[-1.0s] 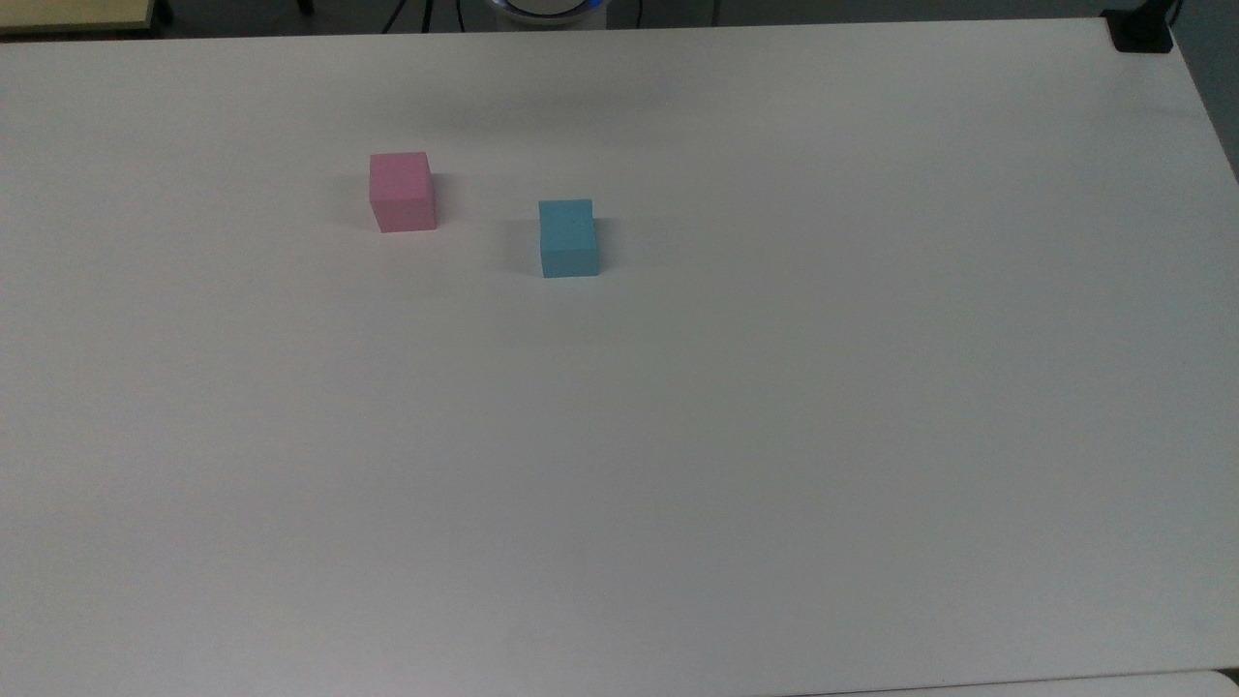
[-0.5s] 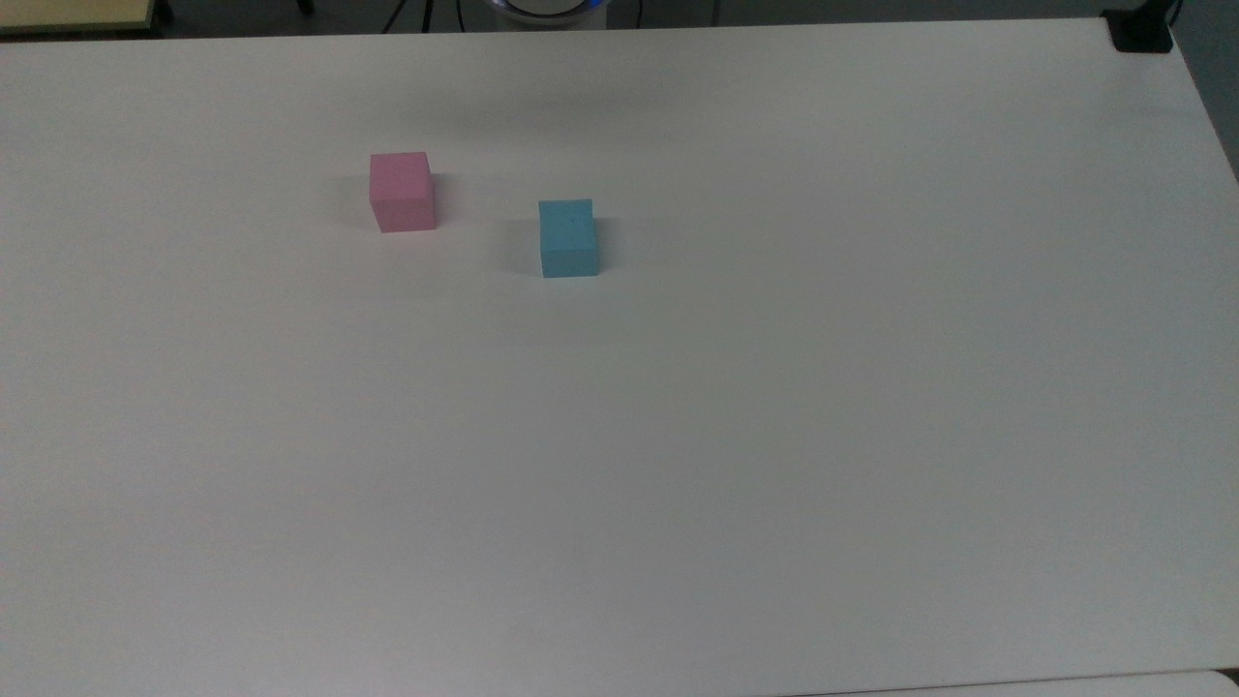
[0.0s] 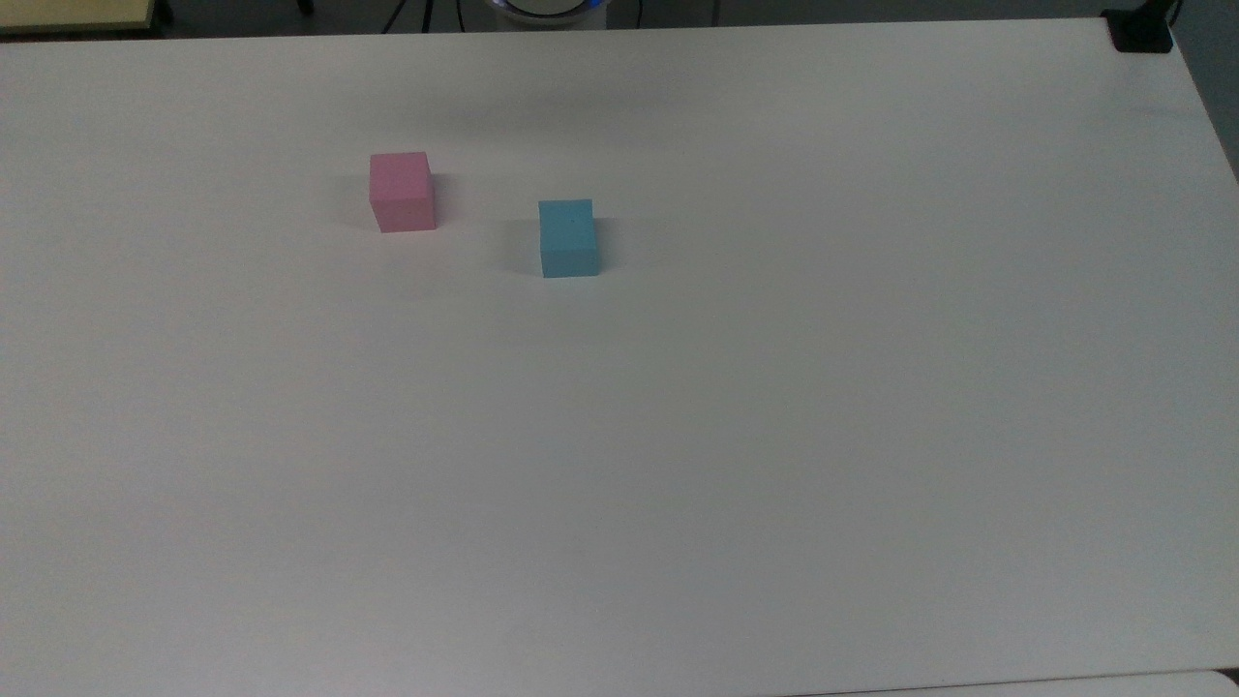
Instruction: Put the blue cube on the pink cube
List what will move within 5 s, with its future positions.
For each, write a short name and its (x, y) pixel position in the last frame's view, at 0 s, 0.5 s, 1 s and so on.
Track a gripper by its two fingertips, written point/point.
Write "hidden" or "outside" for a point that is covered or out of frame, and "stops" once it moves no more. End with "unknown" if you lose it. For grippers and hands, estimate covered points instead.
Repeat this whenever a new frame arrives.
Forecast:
blue cube: (567, 238) (567, 238) (567, 238) (567, 238) (567, 238) (559, 240) (500, 202) (418, 157) (383, 155) stops
robot gripper: outside outside (399, 93)/(502, 77) (483, 188)/(578, 183) (520, 234)/(609, 232) (525, 245)/(597, 244) (470, 205)/(532, 207) (387, 160)/(451, 165) (350, 159)/(415, 167) (335, 152)/(429, 163) (304, 93)/(407, 110)

